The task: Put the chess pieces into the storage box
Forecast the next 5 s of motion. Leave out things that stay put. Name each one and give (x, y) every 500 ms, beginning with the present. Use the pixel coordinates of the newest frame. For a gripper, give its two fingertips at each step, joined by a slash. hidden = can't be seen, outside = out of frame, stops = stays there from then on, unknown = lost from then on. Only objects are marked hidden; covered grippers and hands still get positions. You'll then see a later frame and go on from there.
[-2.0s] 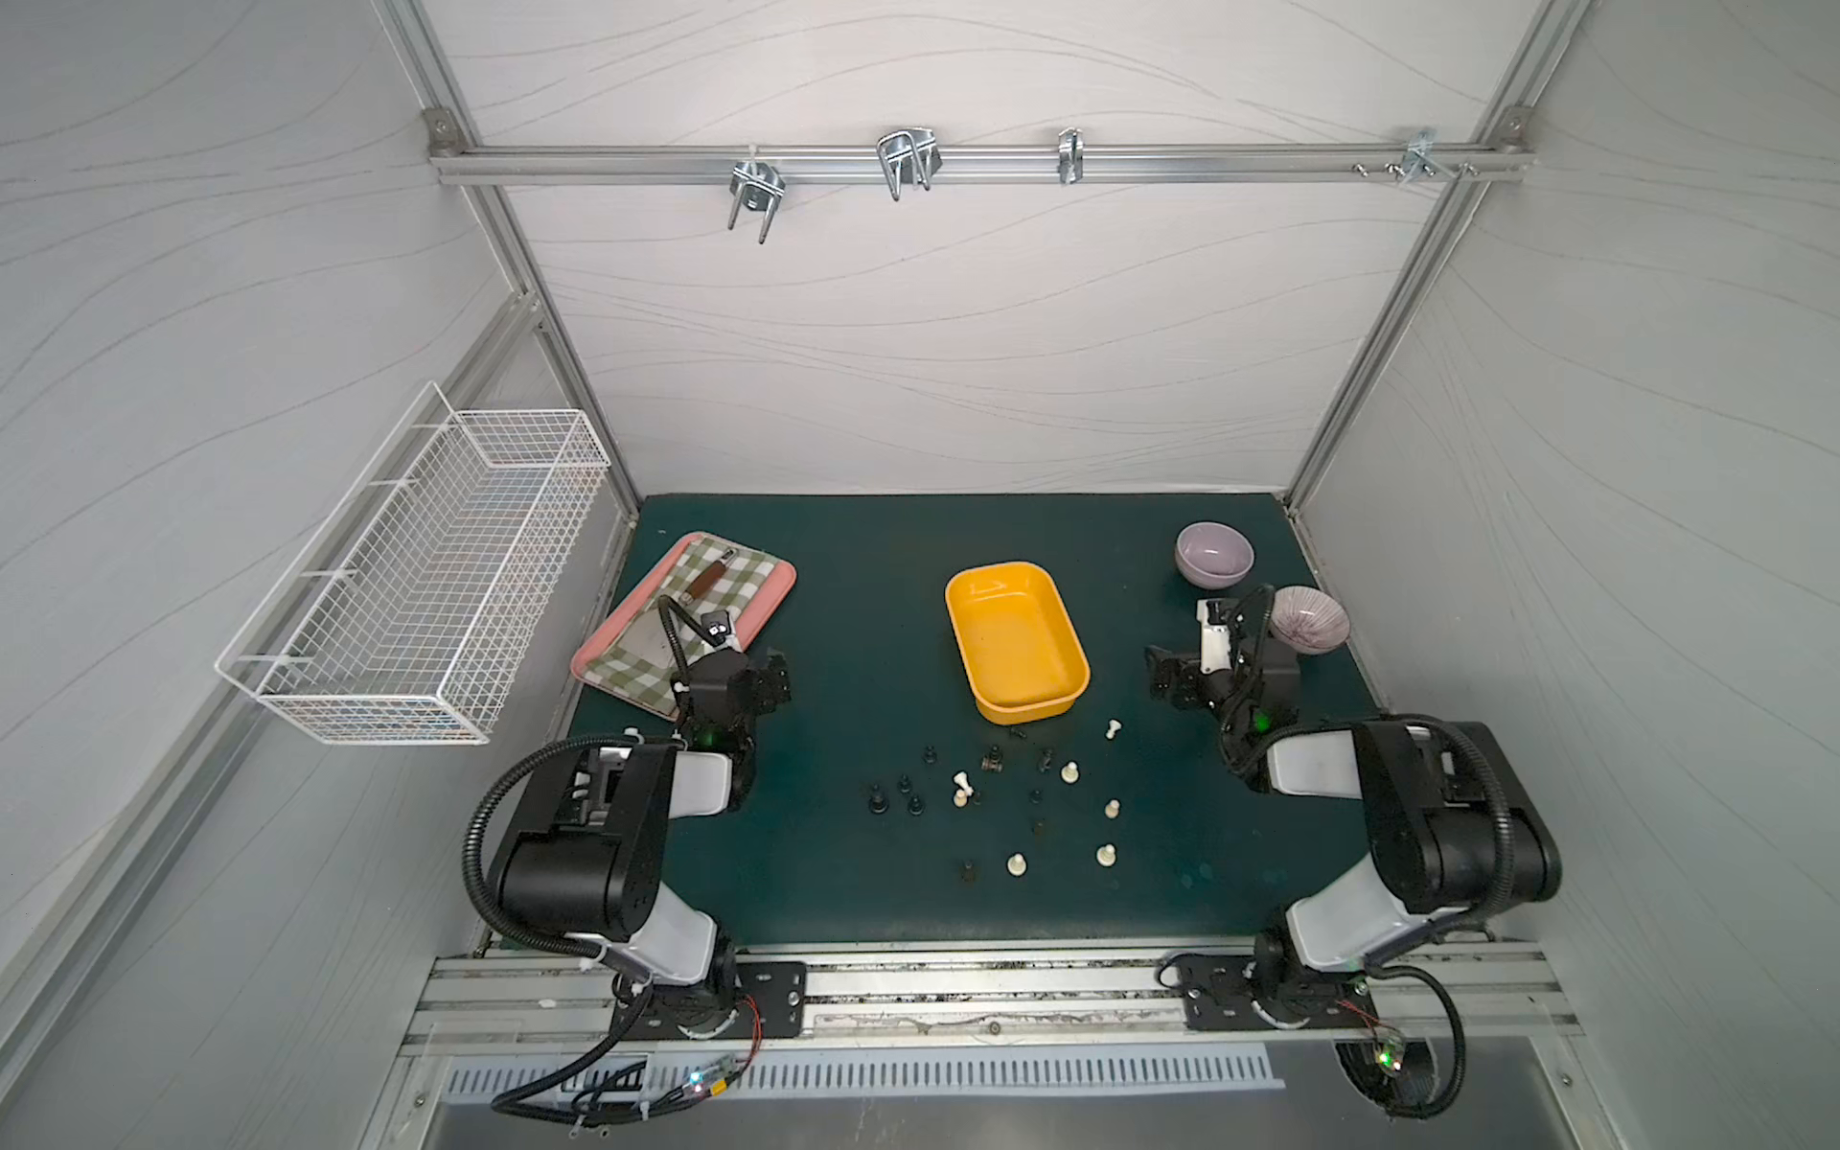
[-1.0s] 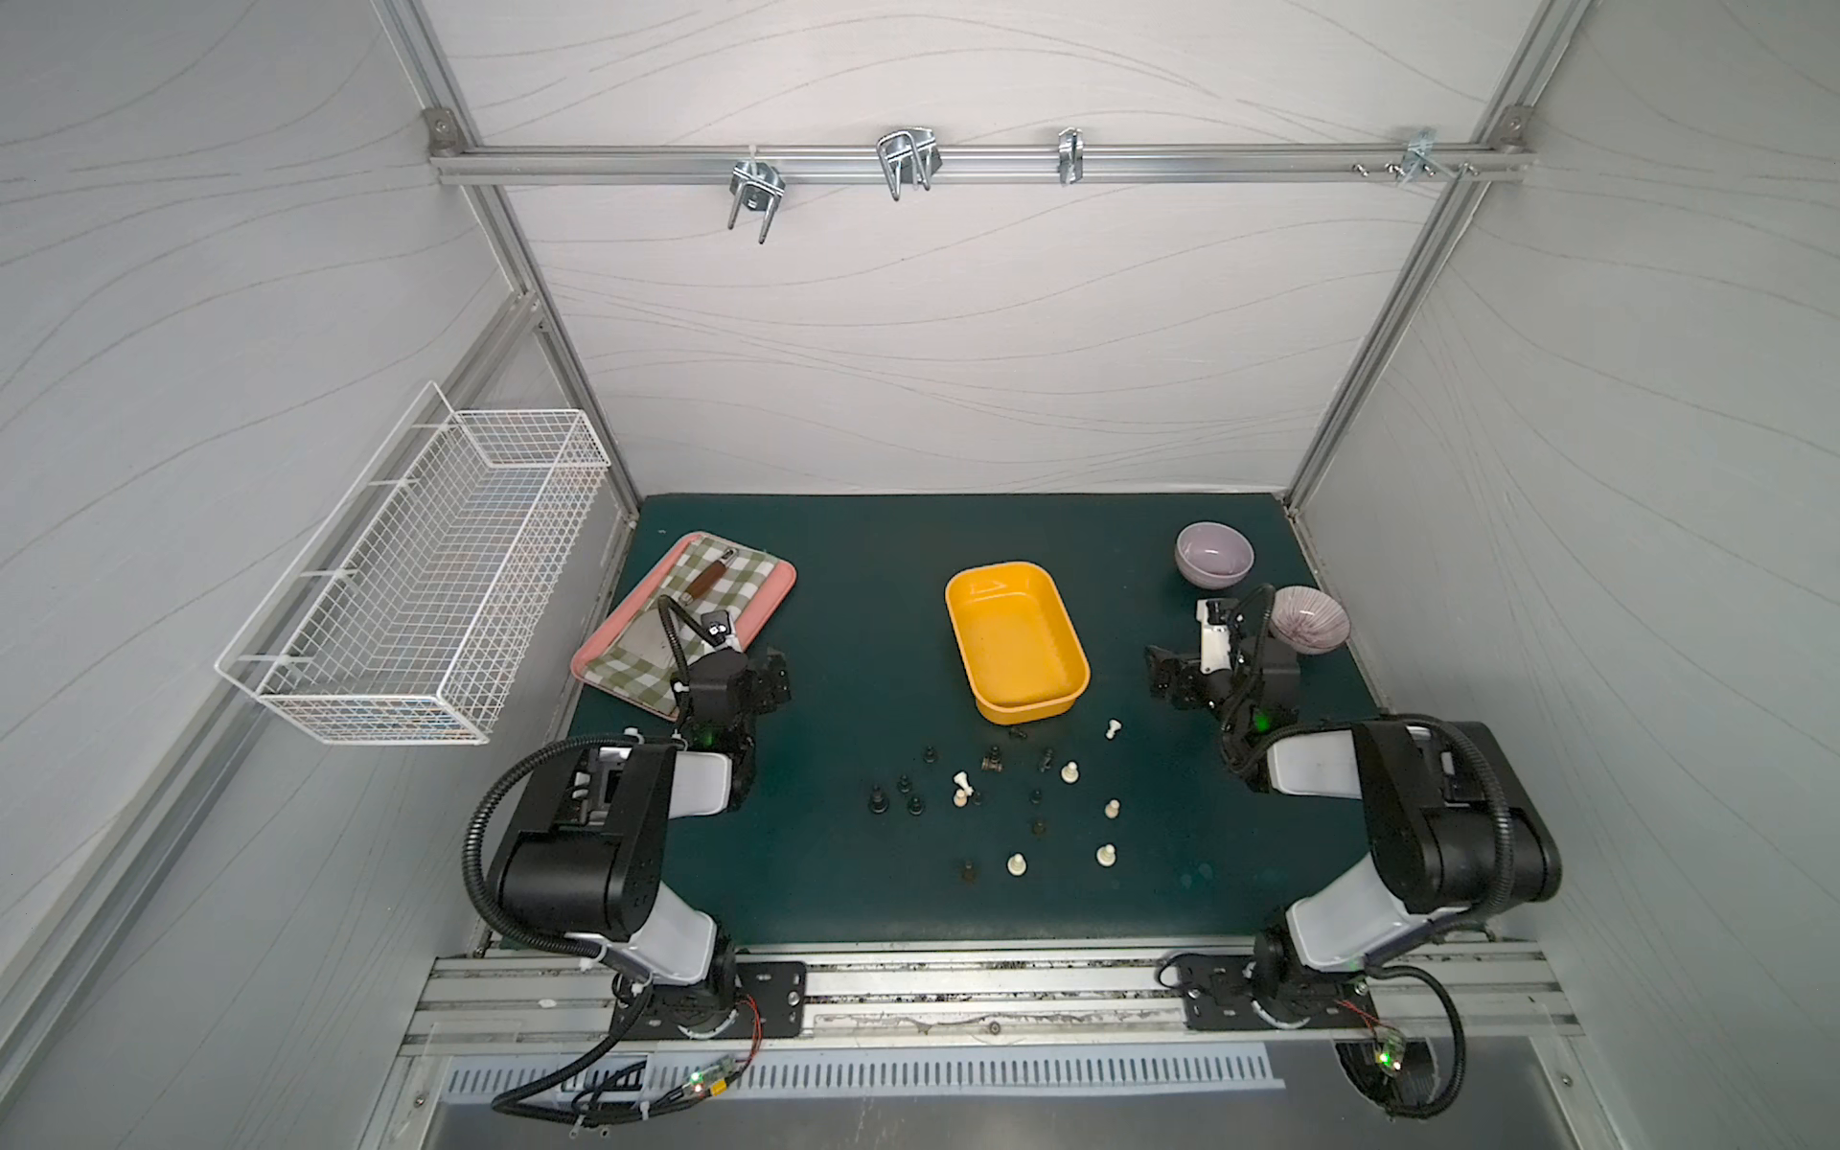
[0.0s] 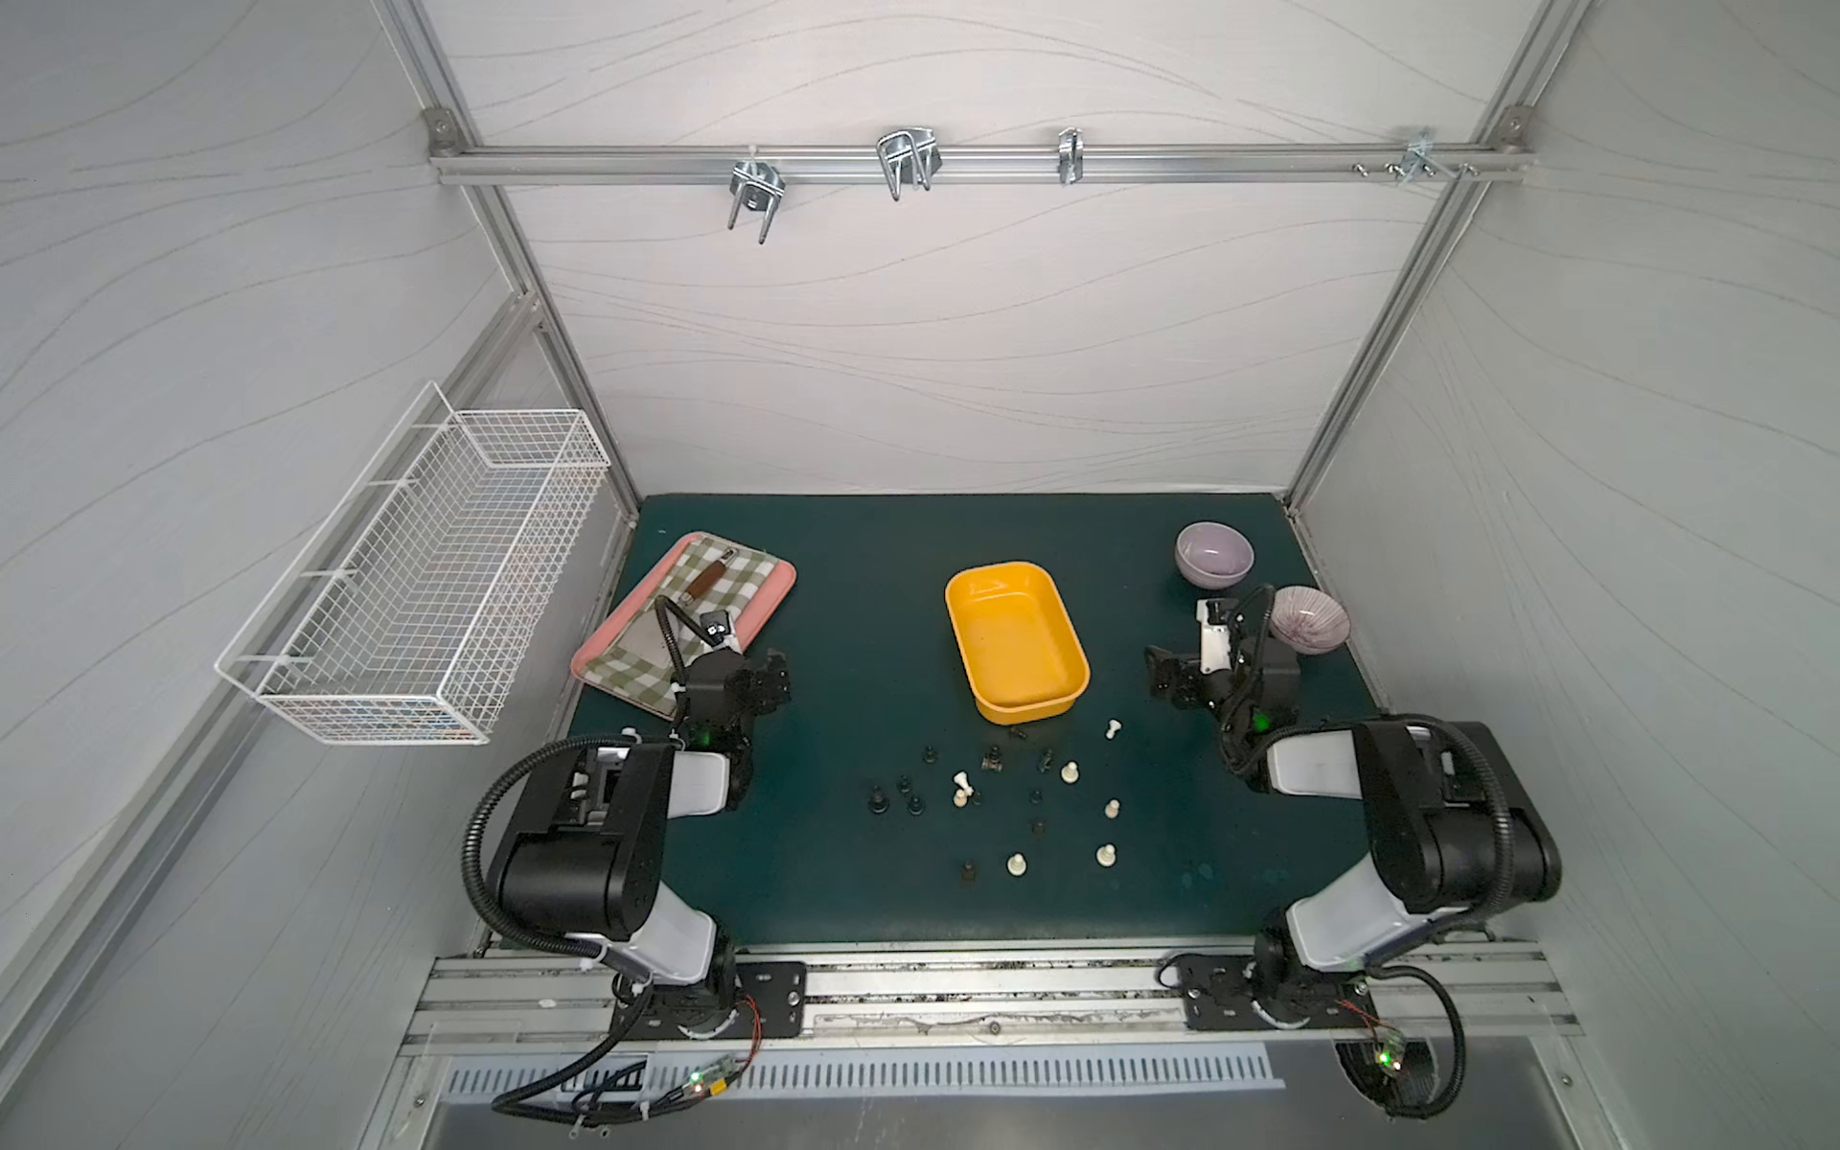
left gripper: (782, 655)/(768, 658) (816, 662)/(804, 682) (850, 668)/(840, 706) (886, 678)/(877, 730) (903, 710)/(886, 765) (926, 730)/(909, 788) stops
right gripper: (1150, 653)/(1153, 693) (1122, 665)/(1130, 707) (1095, 677)/(1108, 722) (1064, 696)/(1081, 739) (1026, 750)/(1055, 796) (1015, 759)/(1046, 808) (1015, 762)/(1046, 811) (1025, 762)/(1054, 808) (1031, 767)/(1058, 808) (1044, 766)/(1069, 808) (1053, 763)/(1074, 801)

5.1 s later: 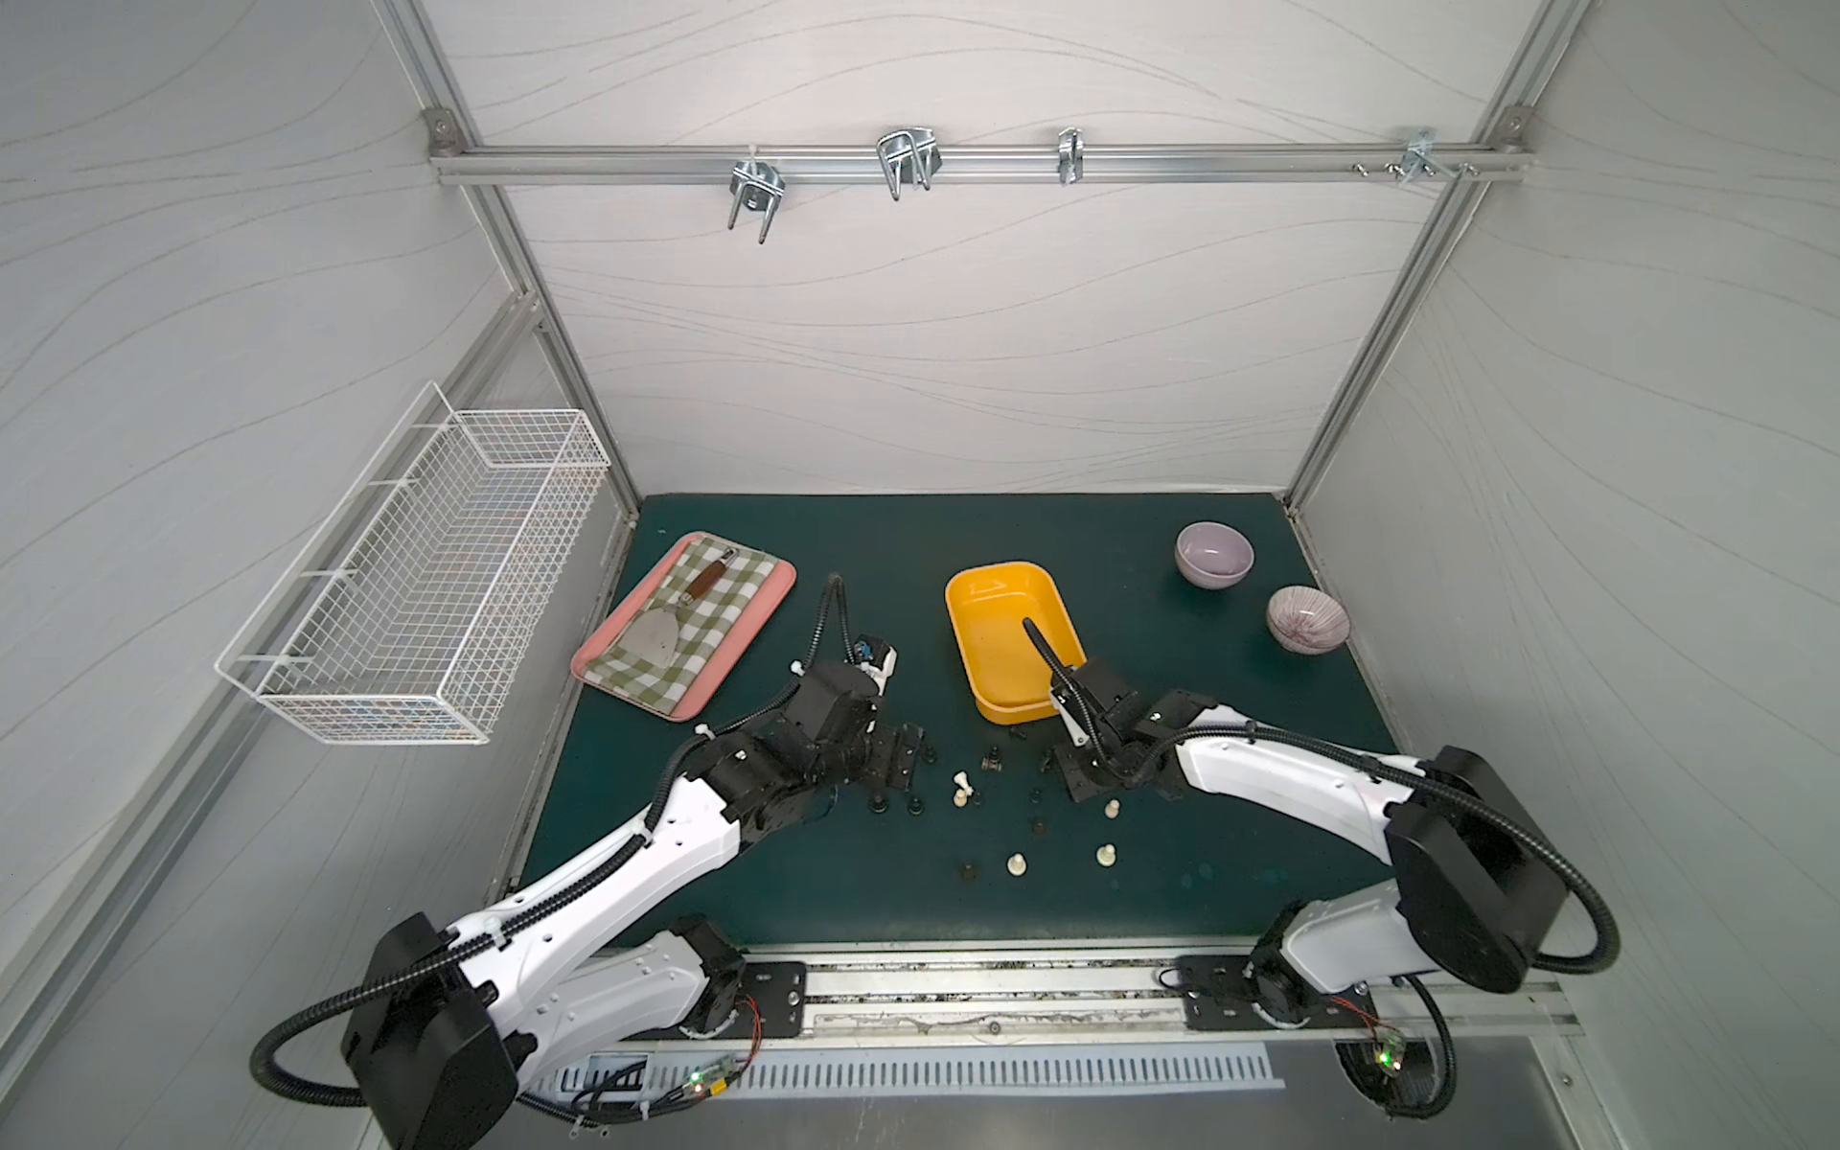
right gripper: (1055, 762)/(1075, 799) (1052, 759)/(1072, 796) (1049, 753)/(1070, 793) (1049, 748)/(1067, 786) (1051, 753)/(1068, 787) (1057, 759)/(1071, 789) (1072, 708)/(1085, 737) (1085, 645)/(1096, 673) (1066, 636)/(1074, 665) stops

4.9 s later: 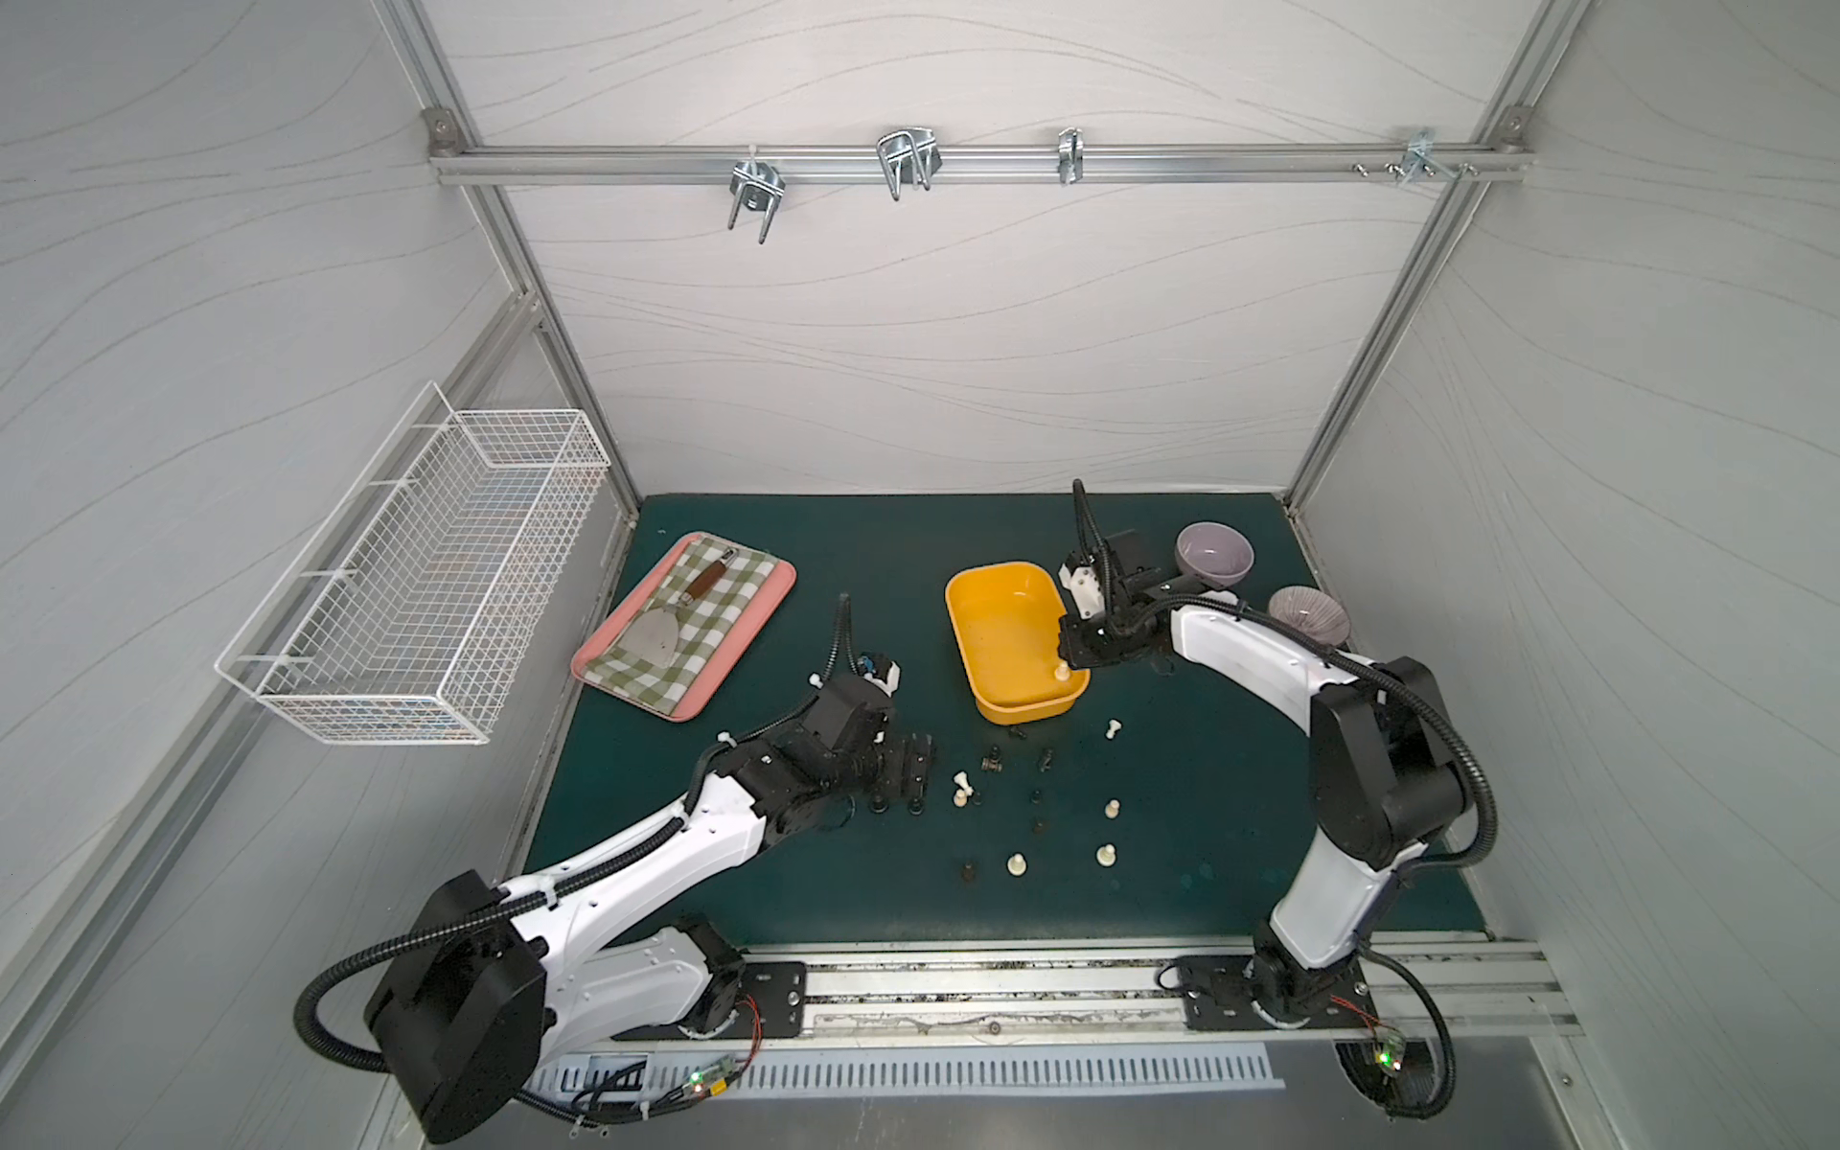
right gripper: (1058, 632)/(1070, 670) (1058, 630)/(1070, 667) (1072, 626)/(1083, 663) (1098, 655)/(1110, 692) (1121, 697)/(1133, 734) (1125, 712)/(1137, 749) (1126, 723)/(1140, 758) stops

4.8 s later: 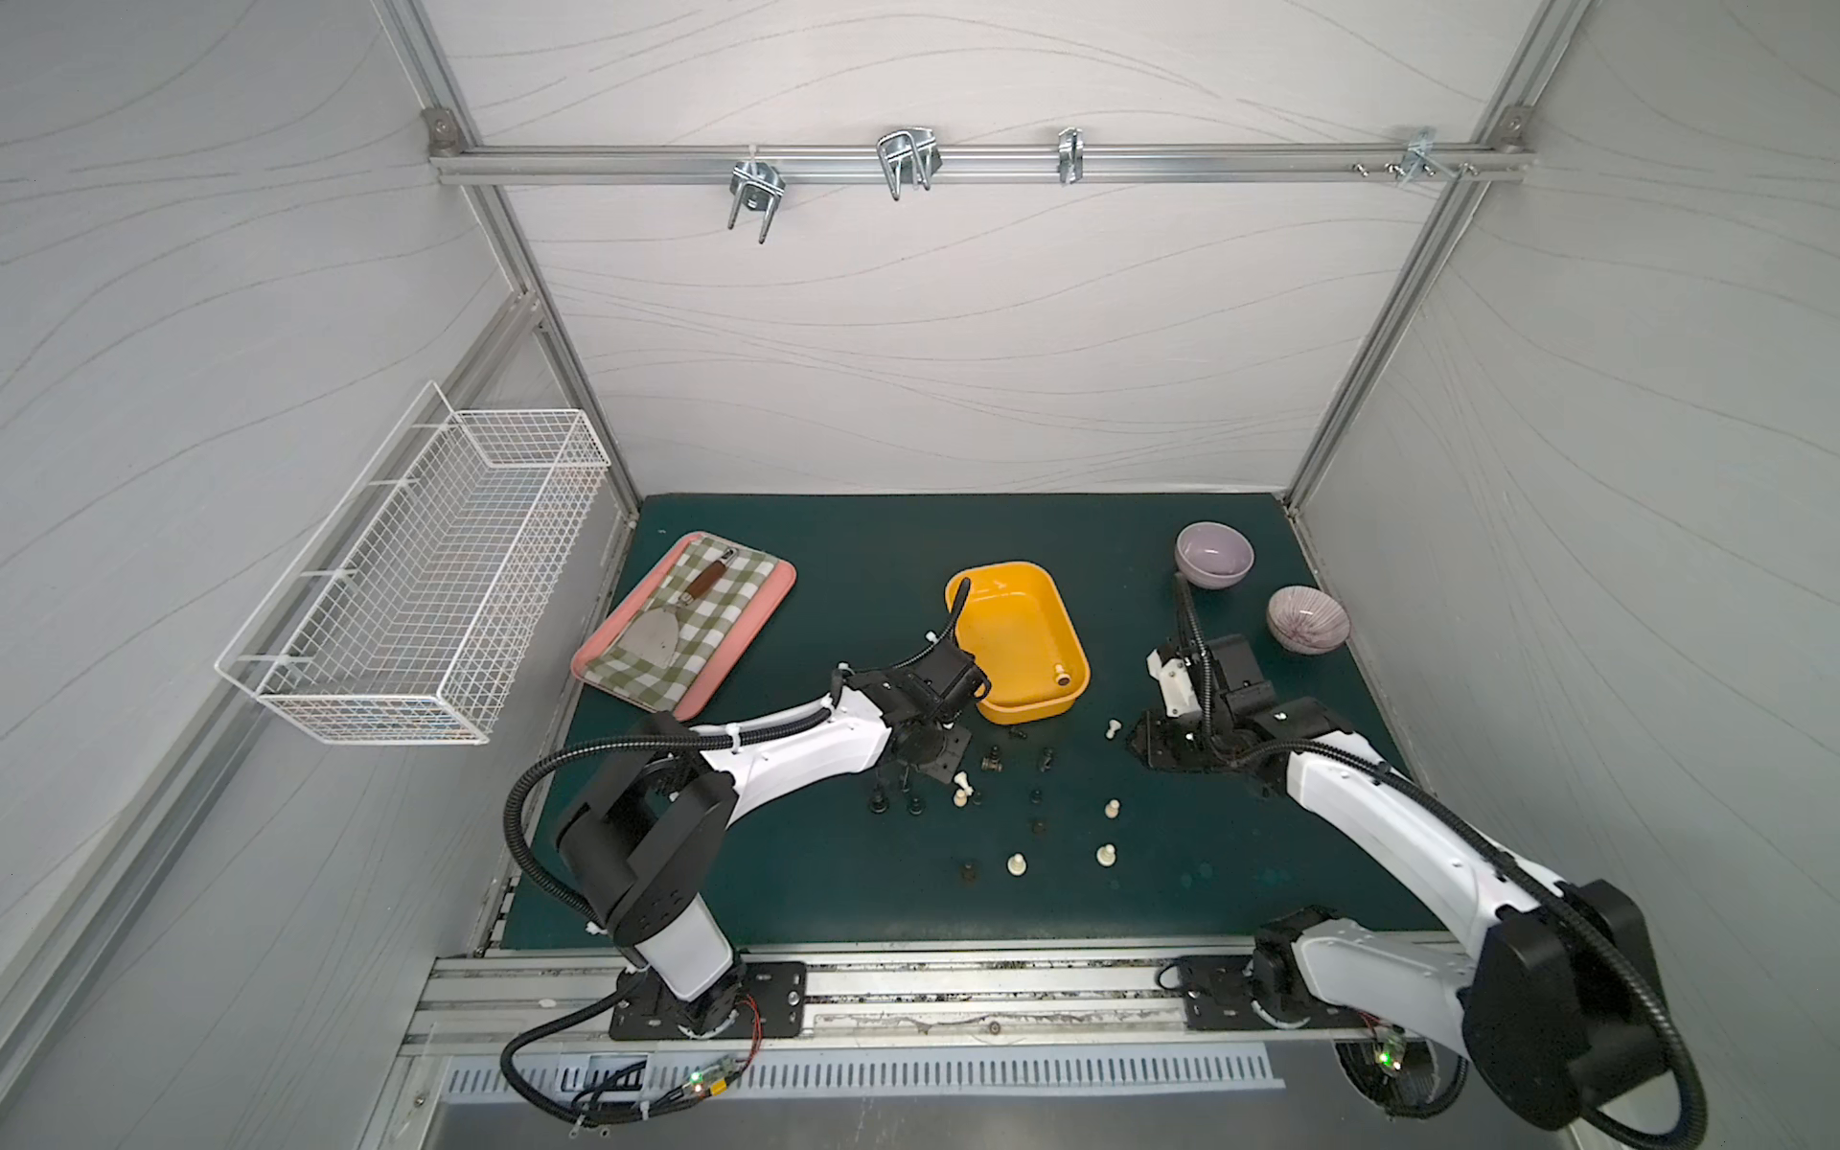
left gripper: (966, 739)/(946, 782) (961, 736)/(943, 776) (957, 734)/(941, 770) (957, 736)/(943, 769) (957, 738)/(945, 768) (977, 709)/(964, 741) (1006, 669)/(992, 704) (1017, 666)/(1000, 703) (1022, 663)/(1000, 706) (1020, 661)/(998, 707) (1003, 661)/(984, 707)

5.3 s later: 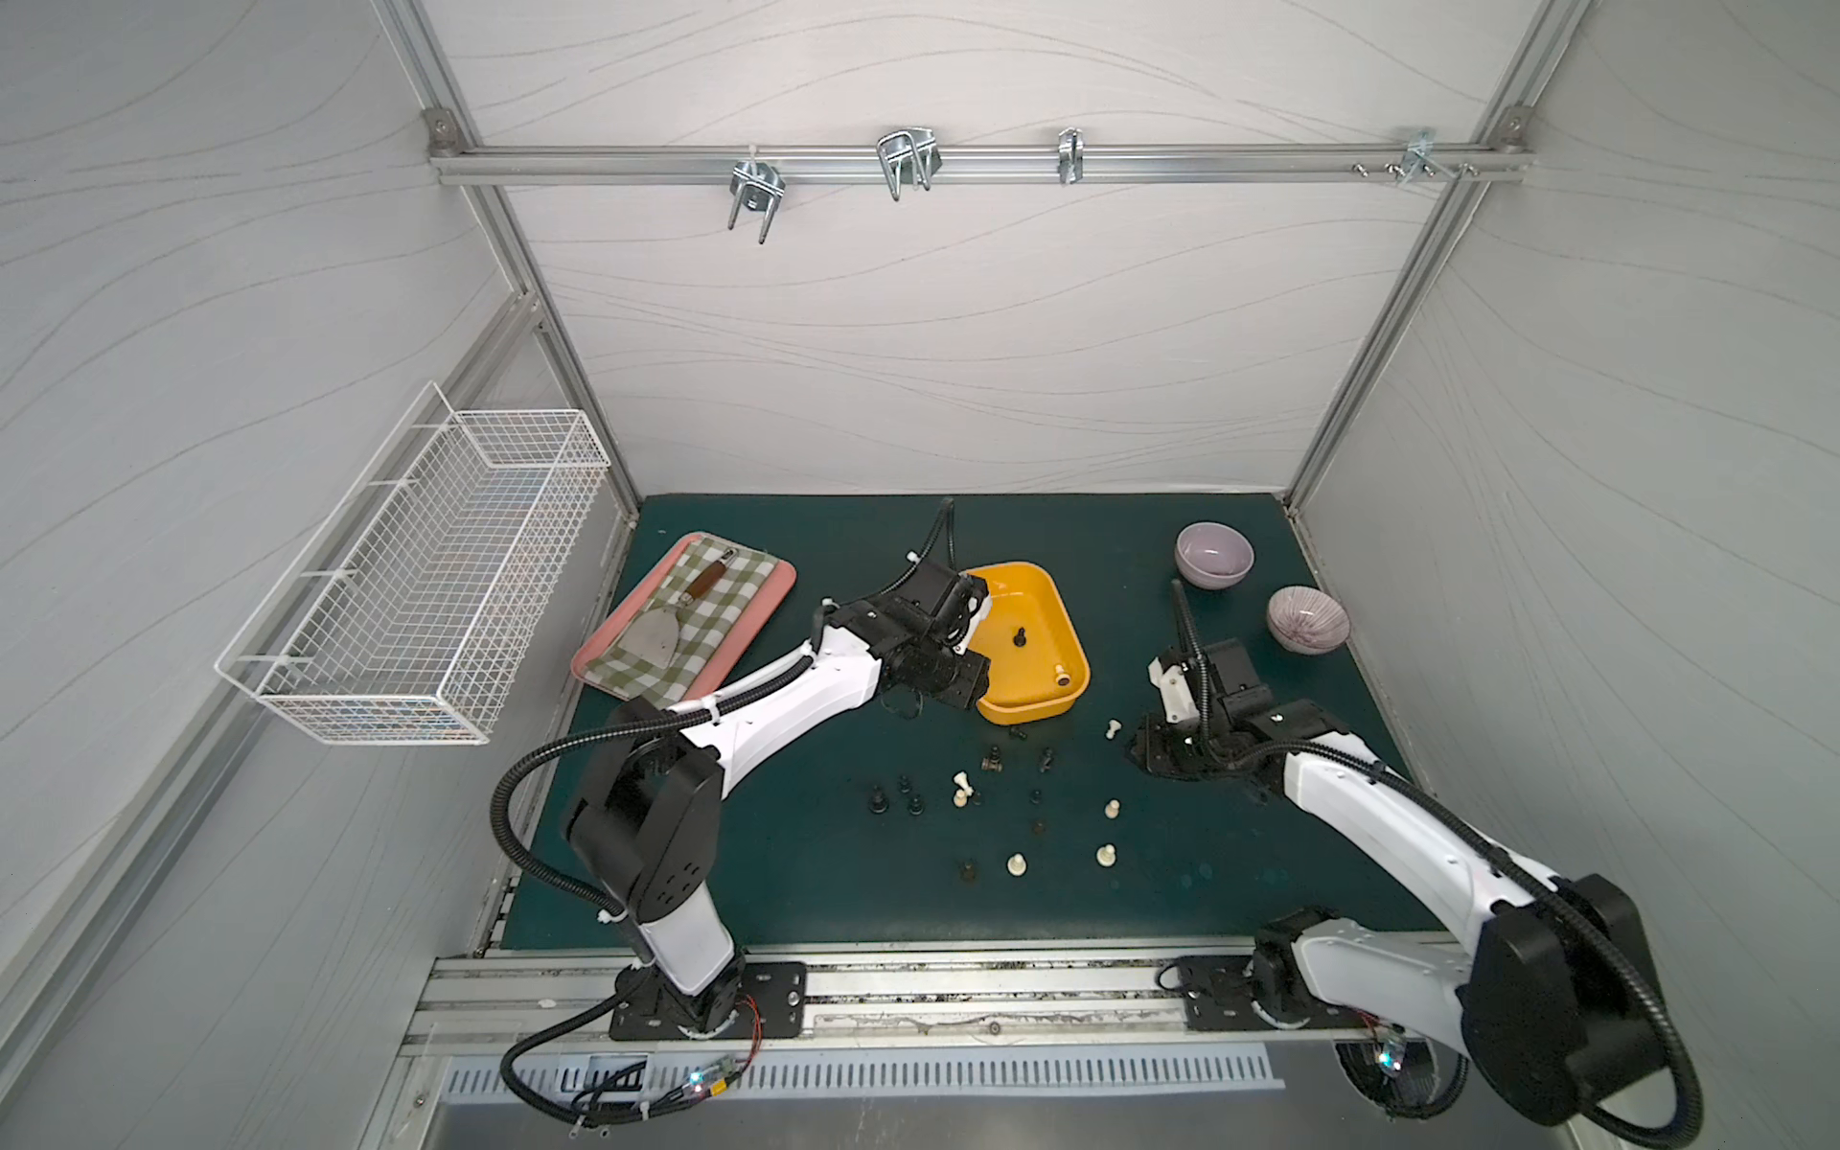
left gripper: (986, 661)/(969, 707) (949, 684)/(934, 730) (937, 699)/(923, 745) (936, 705)/(920, 752) (938, 701)/(921, 750) (940, 702)/(923, 751) (940, 704)/(923, 753) (943, 707)/(926, 756) stops
right gripper: (1127, 736)/(1141, 773) (1110, 733)/(1121, 770) (1107, 742)/(1118, 779) (1106, 747)/(1117, 784) (1104, 755)/(1115, 792) (1102, 765)/(1115, 803) (1098, 773)/(1113, 814) (1098, 782)/(1110, 816) (1098, 787)/(1107, 819) (1079, 741)/(1088, 770) (1056, 682)/(1064, 709)

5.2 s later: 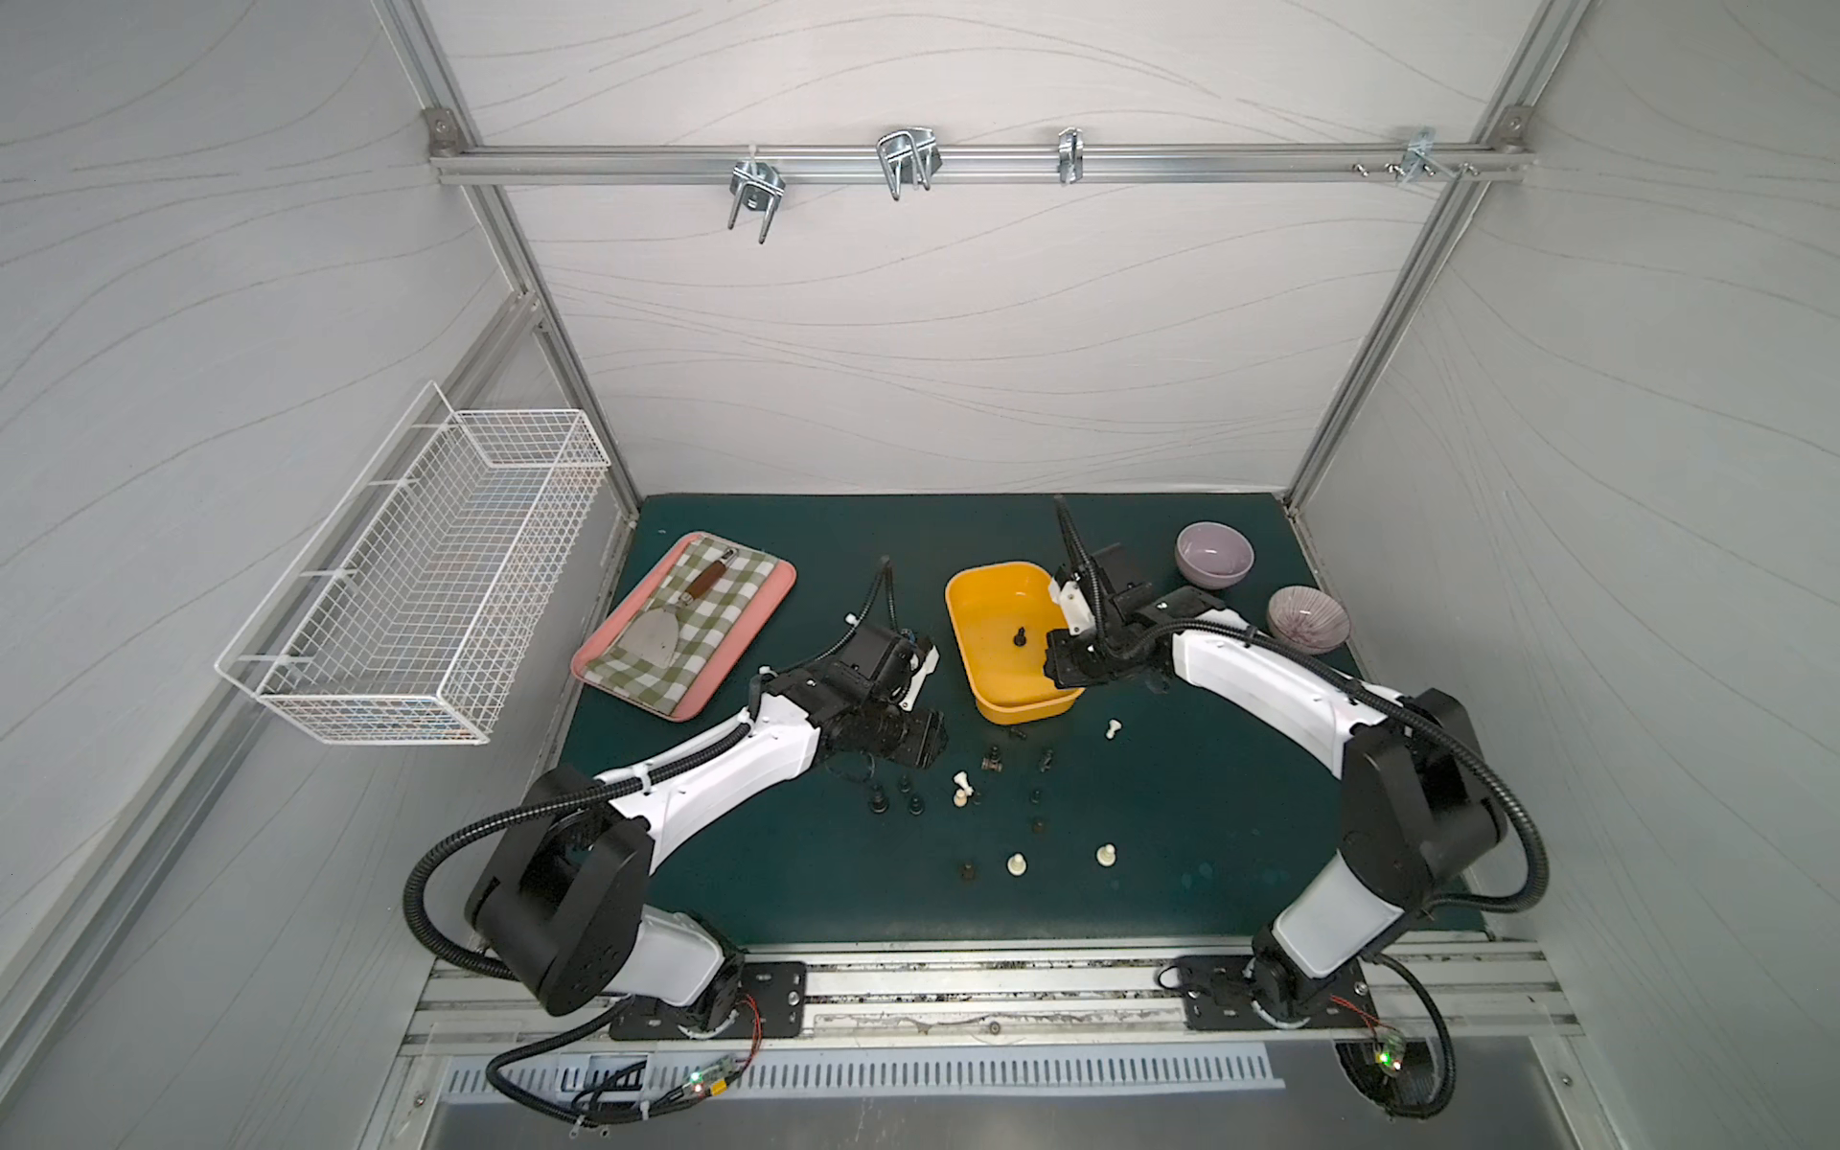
left gripper: (943, 719)/(926, 765) (940, 713)/(923, 762) (940, 713)/(923, 762) (935, 721)/(918, 771) (931, 727)/(914, 779) (931, 727)/(914, 781) (930, 729)/(913, 783) (927, 733)/(910, 787) (927, 743)/(909, 795) stops
right gripper: (1046, 658)/(1055, 684) (1041, 653)/(1052, 678) (1041, 653)/(1052, 681) (1042, 649)/(1054, 683) (1045, 647)/(1056, 684) (1062, 651)/(1075, 687) (1088, 668)/(1103, 704) (1106, 695)/(1121, 733) (1111, 711)/(1126, 748) stops

